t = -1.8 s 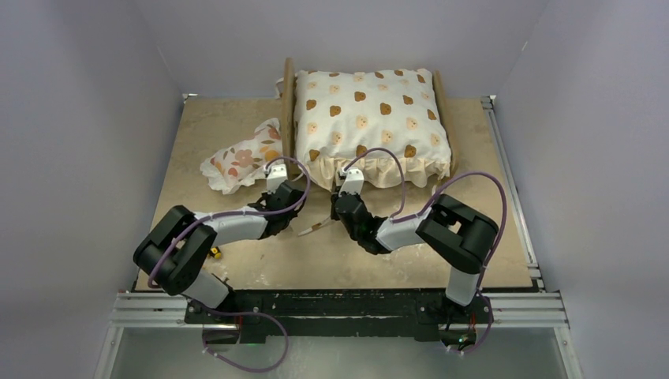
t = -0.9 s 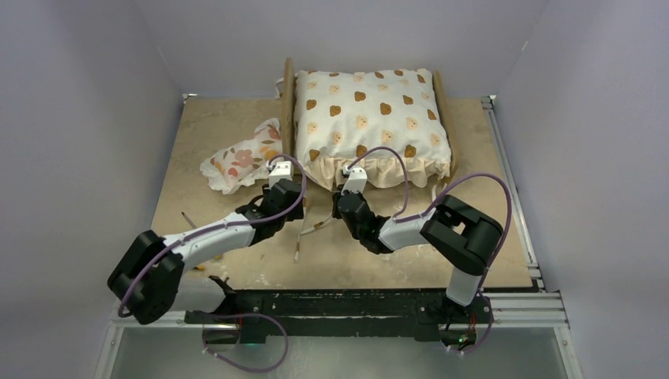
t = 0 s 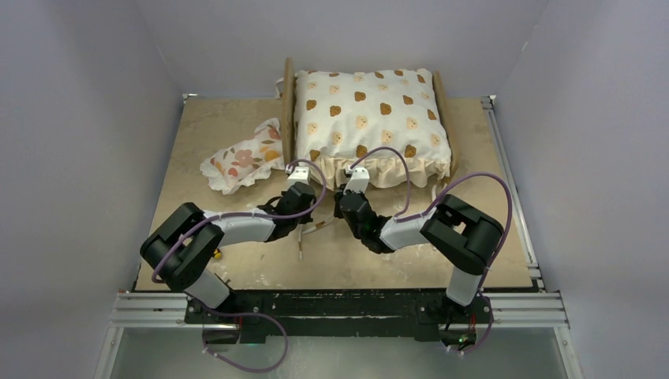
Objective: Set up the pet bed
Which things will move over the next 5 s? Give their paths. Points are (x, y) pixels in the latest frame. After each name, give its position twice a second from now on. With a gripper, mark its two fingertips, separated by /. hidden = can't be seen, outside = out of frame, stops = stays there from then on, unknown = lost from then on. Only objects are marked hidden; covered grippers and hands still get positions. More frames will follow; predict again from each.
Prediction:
robot's left gripper: (304, 209)/(307, 209) (307, 165)/(309, 165) (303, 128)/(305, 128) (305, 116)/(306, 117) (301, 132)/(304, 134) (287, 133)/(304, 138) (289, 151)/(302, 151) (290, 160)/(293, 160) (291, 149)/(295, 148) (290, 148)/(304, 147) (286, 144)/(301, 143)
robot's right gripper: (337, 194)/(337, 194) (336, 195)/(336, 195) (332, 197)/(332, 197) (328, 197)/(328, 197) (328, 198)/(328, 198) (327, 198)/(327, 198) (323, 196)/(323, 196) stops

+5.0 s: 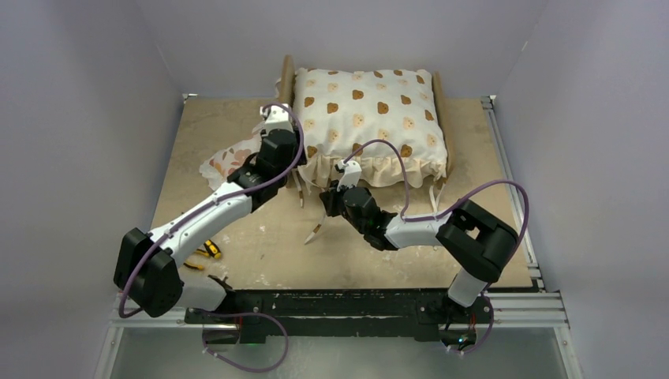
robot's left gripper: (286, 147)/(301, 145) (286, 198)/(303, 197) (295, 198)/(305, 197) (289, 222)/(290, 222) (279, 236)/(280, 236) (281, 227)/(282, 227) (274, 200)/(276, 200) (261, 182)/(262, 182) (277, 225)/(293, 227) (291, 210)/(309, 213) (305, 212)/(306, 212)
robot's right gripper: (321, 193)/(321, 193) (321, 195)/(321, 195) (321, 194)/(321, 194) (313, 189)/(314, 189) (273, 173)/(275, 172) (278, 174)/(278, 173) (294, 144)/(294, 143) (304, 164)/(304, 163) (307, 163)/(308, 162) (307, 169)/(308, 169) (308, 164)/(309, 163)

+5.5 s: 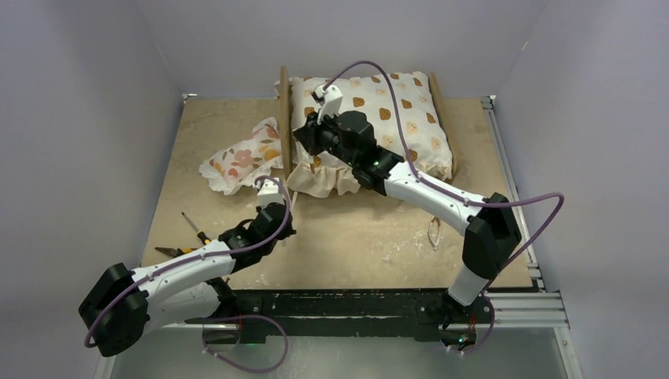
robot's left gripper: (290, 216)/(291, 216) (280, 231)/(281, 231) (289, 240)/(290, 239) (292, 245)/(293, 245) (292, 245)/(293, 245) (292, 245)/(293, 245) (283, 224)/(284, 224) (271, 209)/(273, 209) (257, 217)/(265, 215) (248, 213)/(271, 203) (232, 220)/(257, 206)
robot's right gripper: (295, 132)/(296, 131) (290, 148)/(292, 147) (289, 166)/(290, 166) (274, 206)/(275, 205) (267, 192)/(268, 192) (288, 216)/(293, 213) (300, 211)/(309, 204) (295, 207)/(304, 202) (300, 213)/(308, 208) (293, 222)/(301, 215) (272, 242)/(278, 223)

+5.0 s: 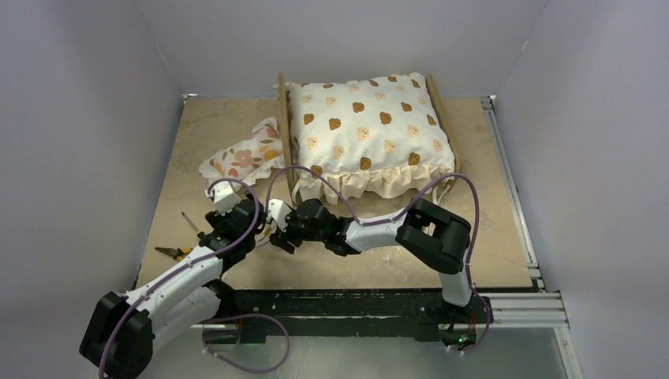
robot's left gripper: (231, 221)/(256, 206) (221, 228)/(244, 211) (227, 224)/(250, 209) (258, 216)/(280, 208) (283, 209)/(299, 206) (301, 211)/(303, 211) (300, 212)/(301, 212) stops
robot's right gripper: (271, 242)/(277, 223) (268, 246)/(270, 229) (274, 239)/(274, 239) (294, 248)/(294, 248) (292, 236)/(292, 236) (294, 236)/(294, 236) (307, 219)/(307, 219) (311, 212)/(311, 212) (310, 207)/(310, 207) (314, 204)/(314, 204) (305, 202)/(305, 202)

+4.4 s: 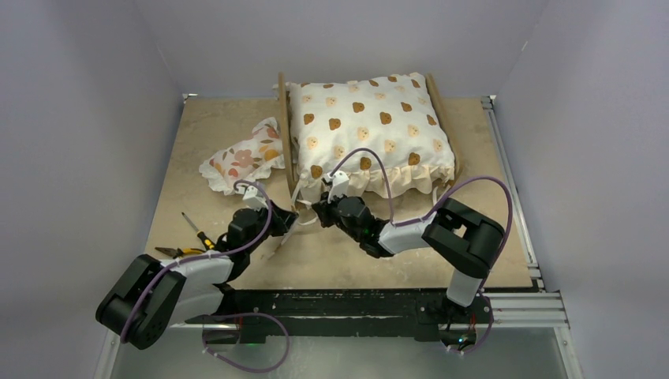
robot's left gripper: (296, 213)/(297, 213) (297, 215)/(298, 215) (297, 213)/(297, 213) (297, 217)/(298, 217) (295, 218)/(299, 218) (277, 217)/(287, 211) (281, 218)/(289, 209) (279, 210)/(284, 201) (281, 206)/(286, 199) (281, 209)/(286, 201) (284, 208)/(285, 206)
robot's right gripper: (313, 204)/(313, 204) (307, 202)/(307, 202) (299, 204)/(299, 204) (298, 205)/(298, 205) (295, 212)/(295, 212) stops

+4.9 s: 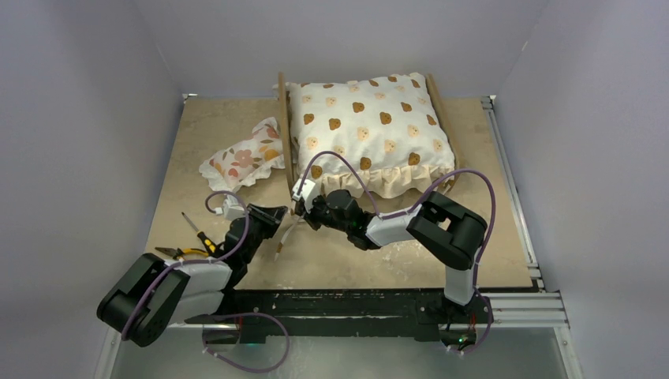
robot's left gripper: (283, 209)/(285, 206) (281, 204)/(281, 203) (280, 206)/(281, 206) (281, 206)/(282, 206) (278, 199)/(279, 198) (272, 187)/(273, 186) (263, 165)/(264, 165) (283, 145)/(285, 145) (309, 127)/(310, 128) stops
robot's right gripper: (294, 211)/(294, 211) (295, 218)/(303, 206) (280, 243)/(296, 229) (275, 238)/(293, 224) (309, 230)/(312, 229) (319, 230)/(319, 230) (334, 232)/(334, 232) (323, 236)/(323, 236) (316, 241)/(317, 241) (300, 223)/(316, 216) (302, 217)/(307, 215)

